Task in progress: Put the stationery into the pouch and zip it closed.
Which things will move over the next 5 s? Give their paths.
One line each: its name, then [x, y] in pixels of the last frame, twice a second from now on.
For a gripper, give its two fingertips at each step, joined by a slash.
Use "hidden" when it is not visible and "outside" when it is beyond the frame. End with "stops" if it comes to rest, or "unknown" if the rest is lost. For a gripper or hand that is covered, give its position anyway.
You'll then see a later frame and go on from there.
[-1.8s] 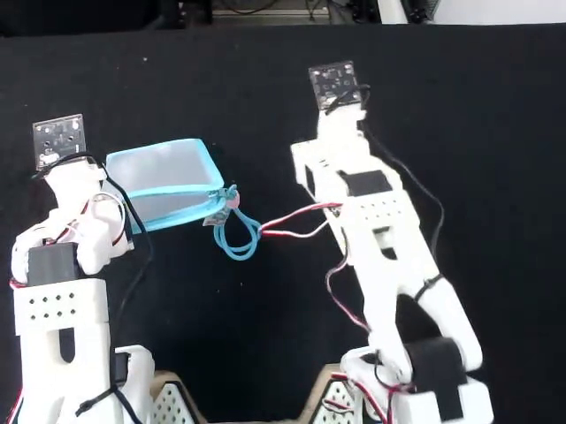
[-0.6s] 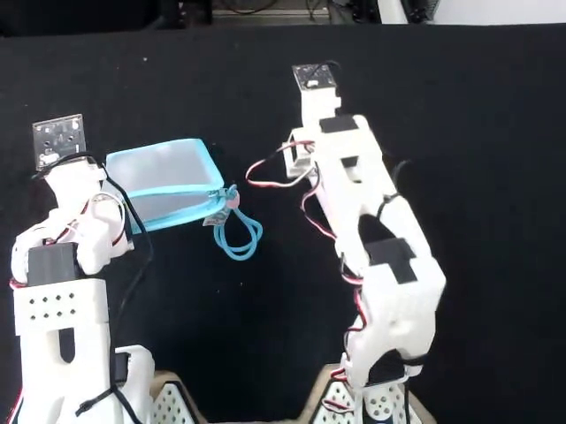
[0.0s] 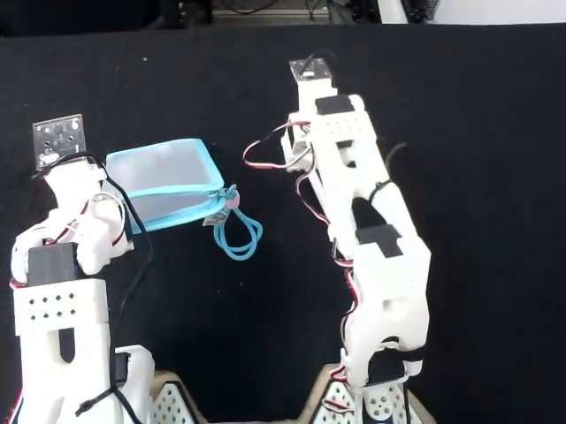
pale pink pen: [325, 200] [325, 200] [329, 199] [332, 198] [342, 201] [363, 207] [376, 211] hidden hidden hidden hidden
right gripper: [305, 178]/[331, 172] [313, 184]/[326, 178] [317, 183]/[330, 178] [321, 183]/[333, 178] [332, 180]/[344, 176] [356, 178]/[368, 176] [381, 193]/[394, 191] [408, 221]/[420, 220] [434, 250]/[447, 249] [443, 265]/[456, 263] [441, 270]/[453, 268]

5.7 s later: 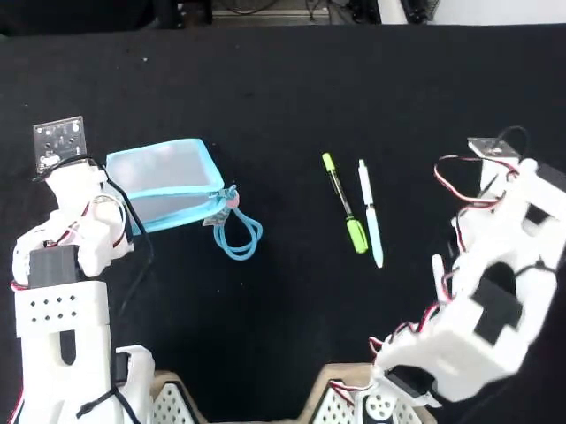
pale pink pen: [445, 302] [446, 304] [446, 306] [446, 307] [445, 308] [445, 309] [444, 311] hidden [441, 312] stops
right gripper: [437, 277]/[450, 275] [435, 279]/[454, 275] [429, 279]/[454, 275] [429, 280]/[454, 275] [429, 281]/[454, 276] [428, 282]/[452, 277] [427, 283]/[450, 278] [428, 284]/[449, 280] [429, 285]/[446, 282] [427, 286]/[441, 282] [424, 286]/[436, 282]

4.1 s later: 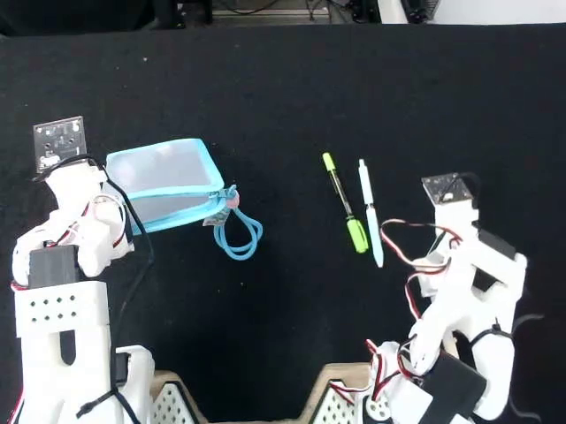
pale pink pen: [441, 312] [439, 312] [437, 310] [425, 298] [370, 267] [308, 227] [247, 186] [220, 174] [216, 182] [212, 190] [203, 197]
right gripper: [430, 285]/[446, 282] [426, 286]/[440, 282] [424, 282]/[436, 278] [413, 259]/[426, 255] [355, 224]/[368, 218] [293, 197]/[307, 186] [231, 170]/[246, 155] [208, 164]/[224, 148] [212, 173]/[227, 158] [216, 182]/[230, 168] [208, 192]/[221, 178]

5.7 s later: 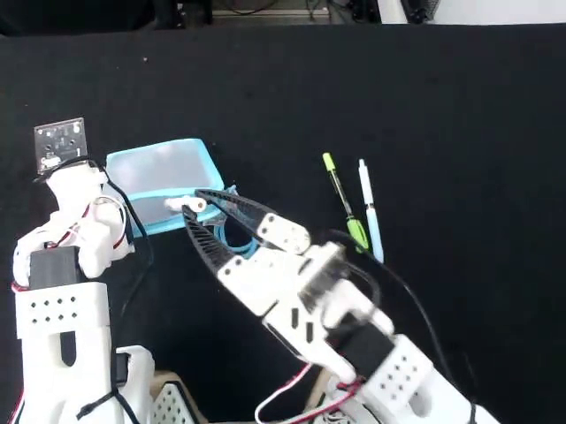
pale pink pen: [184, 204] [165, 176] [157, 171] stops
right gripper: [185, 207]/[195, 192] [174, 205]/[193, 183] [206, 190]/[225, 169] [216, 177]/[236, 157] [224, 161]/[247, 145] [247, 155]/[273, 143] [275, 158]/[302, 149] [299, 159]/[328, 153] [308, 158]/[337, 154] [311, 165]/[341, 160] [316, 163]/[346, 159]

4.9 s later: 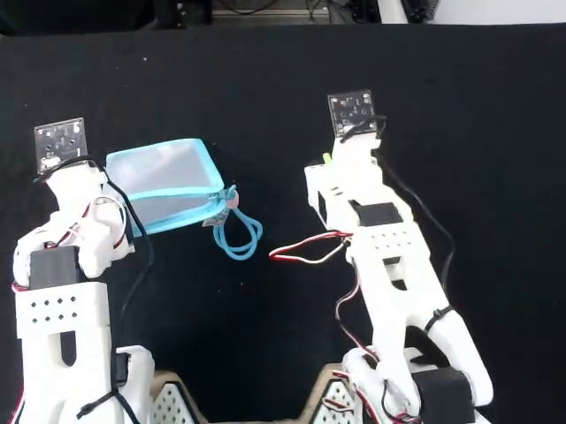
green highlighter: [345, 204] [345, 204] [345, 204] [345, 204] [345, 204] [345, 204] [345, 204] [345, 204] [342, 207] [330, 219] [329, 223]
right gripper: [315, 163]/[345, 159] [318, 165]/[348, 161] [321, 167]/[351, 164] [325, 169]/[354, 166] [324, 171]/[352, 169] [324, 173]/[352, 170] [327, 173]/[354, 170] [332, 175]/[354, 172] [329, 181]/[344, 178] [314, 196]/[328, 192] [313, 201]/[327, 196]

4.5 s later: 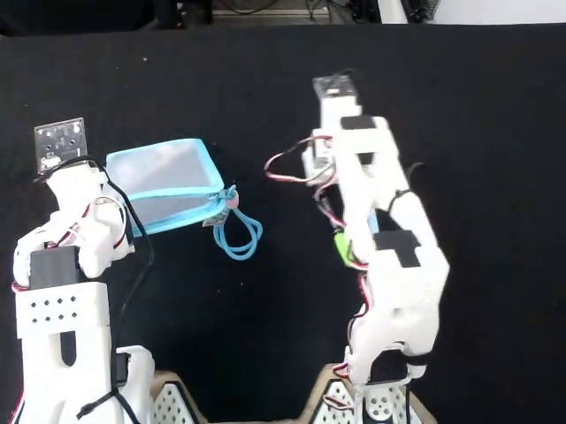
green highlighter: [330, 219] [329, 223] [329, 229] [328, 237] [326, 245] [326, 247] [325, 255] [323, 261] [323, 264] [322, 267] [353, 261]
right gripper: [314, 196]/[328, 192] [313, 201]/[327, 196] [312, 206]/[326, 201] [313, 213]/[327, 208] [313, 220]/[327, 216] [314, 219]/[329, 214] [312, 228]/[326, 223] [311, 237]/[325, 232] [312, 241]/[326, 236] [312, 245]/[327, 239] [335, 240]/[346, 233]

